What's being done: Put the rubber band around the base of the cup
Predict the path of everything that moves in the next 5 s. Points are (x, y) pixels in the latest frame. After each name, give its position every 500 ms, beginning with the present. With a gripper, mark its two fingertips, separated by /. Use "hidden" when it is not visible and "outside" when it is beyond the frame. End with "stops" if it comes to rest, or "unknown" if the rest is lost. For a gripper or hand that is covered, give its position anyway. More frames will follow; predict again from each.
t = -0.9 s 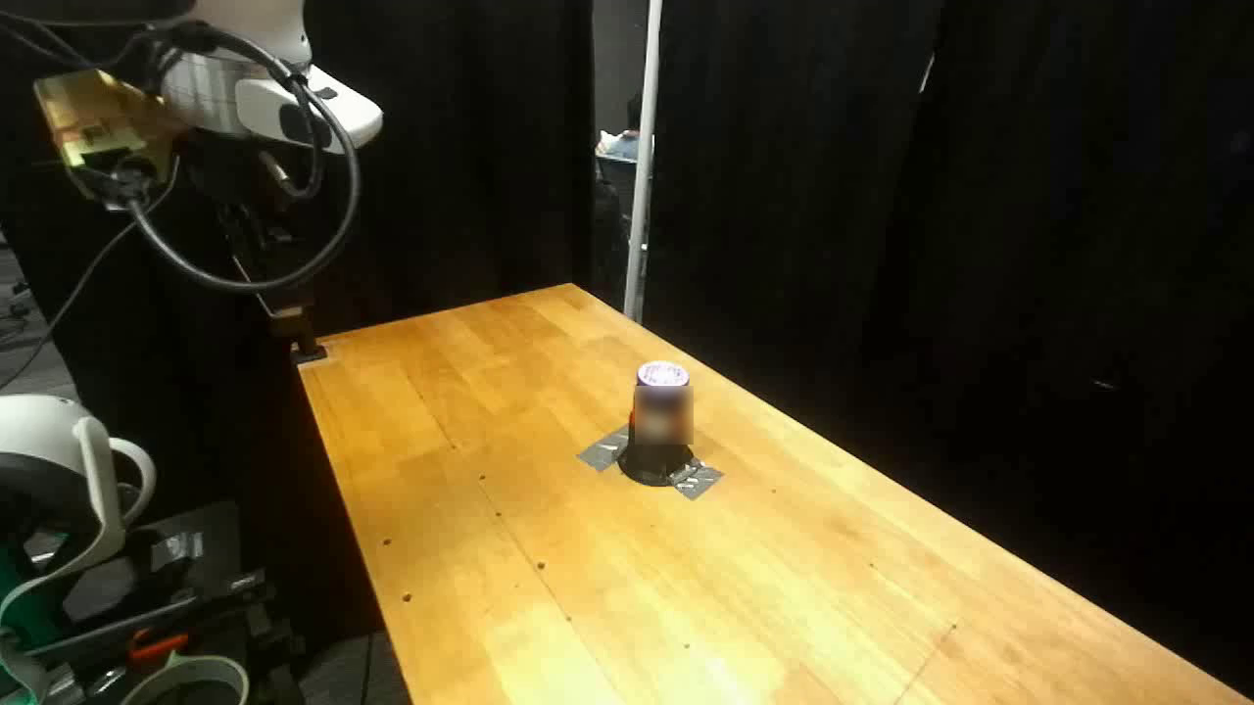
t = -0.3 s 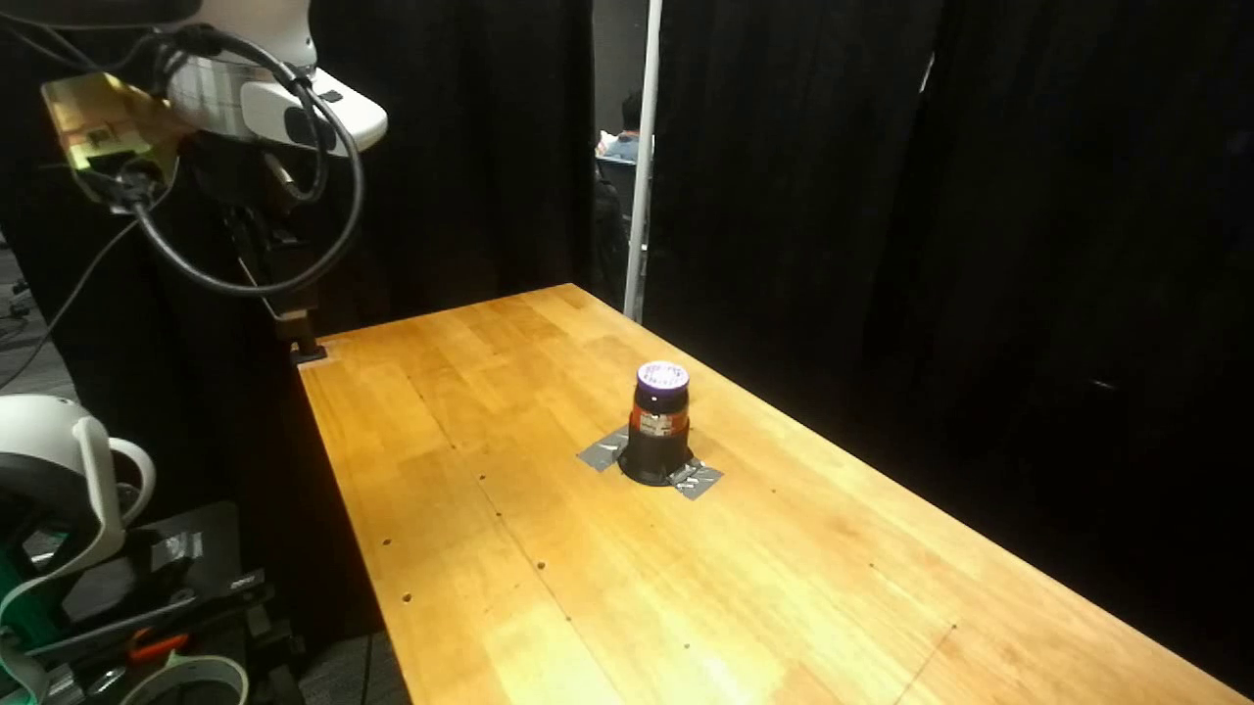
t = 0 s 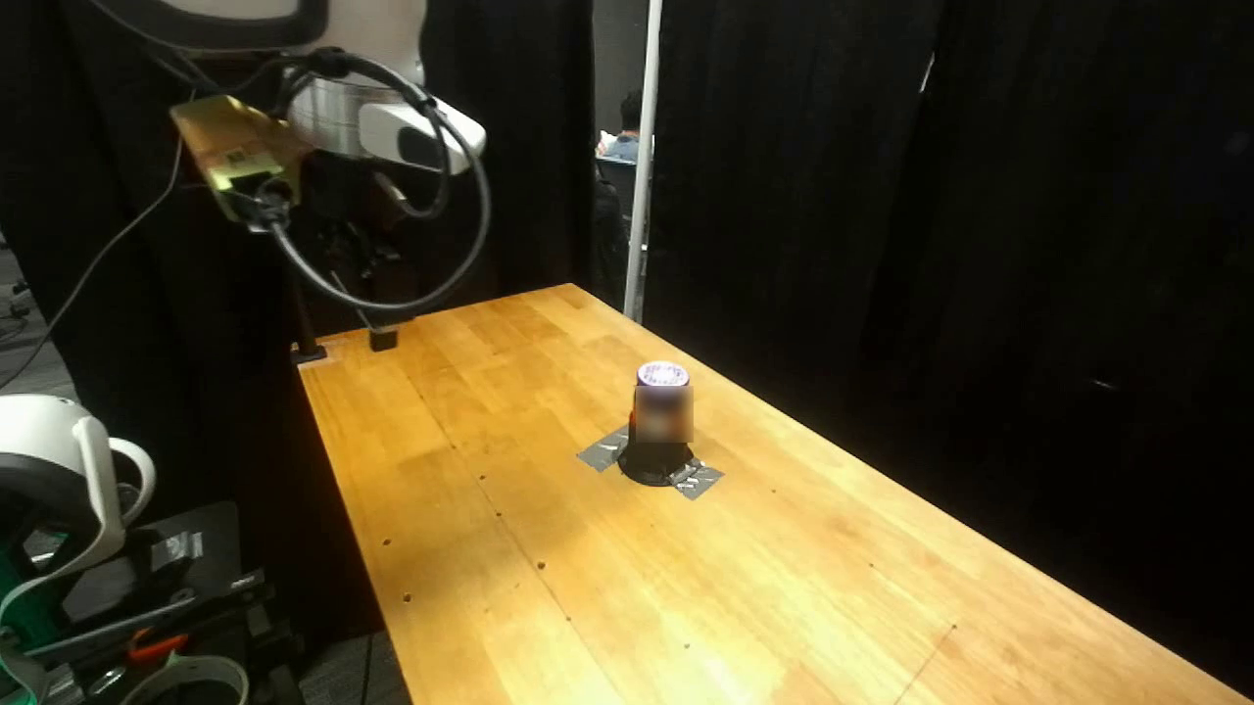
thin rubber band: (361, 304) (521, 320) (611, 329) (647, 339) (668, 354) (660, 373) (643, 384) (642, 387) (633, 394) (621, 402) (609, 409)
gripper: (387, 344)/(351, 293) (548, 353)/(500, 310) (639, 360)/(583, 329) (690, 350)/(635, 323) (696, 382)/(643, 356) (689, 402)/(637, 375) (662, 415)/(611, 386) (662, 419)/(612, 389) (664, 418)/(614, 389) (648, 419)/(601, 390) (623, 429)/(590, 408)

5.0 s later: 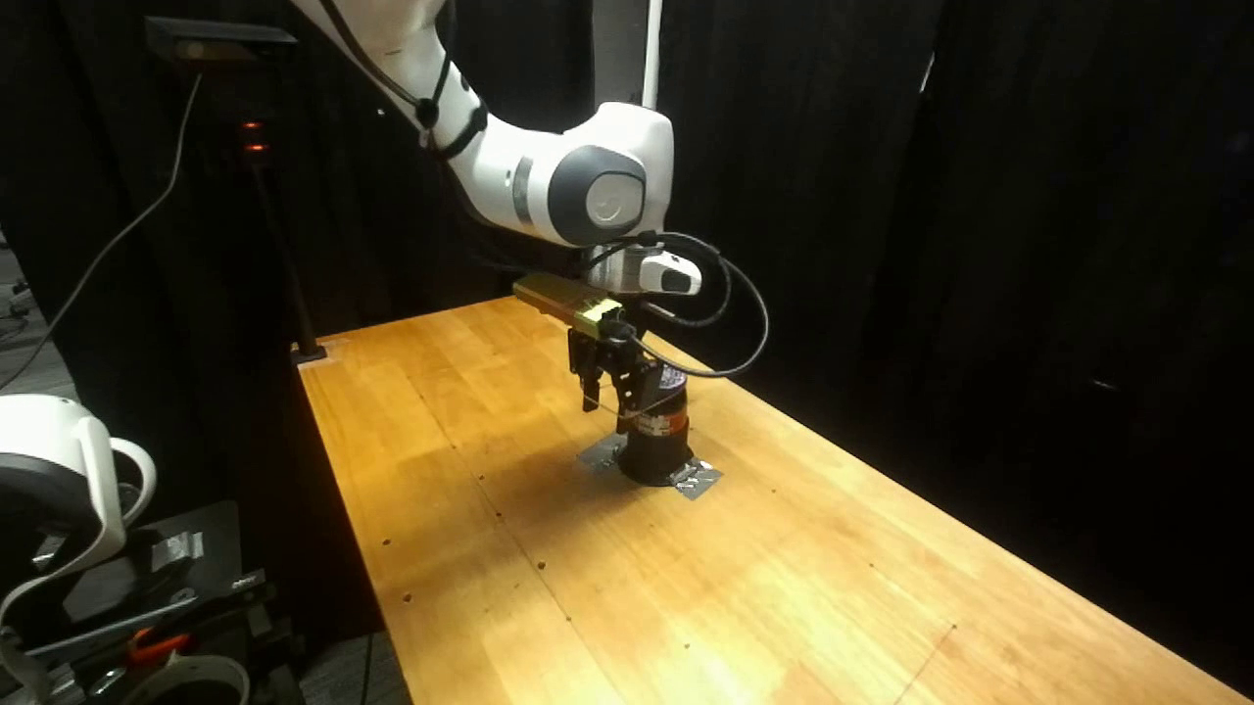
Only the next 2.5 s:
thin rubber band: (609, 409) (603, 408) (600, 399) (605, 353) (557, 388) (531, 458)
gripper: (623, 429)/(590, 408) (599, 433)/(592, 429) (606, 417)/(597, 412) (623, 359)/(615, 354) (566, 412)/(556, 405) (546, 496)/(506, 481)

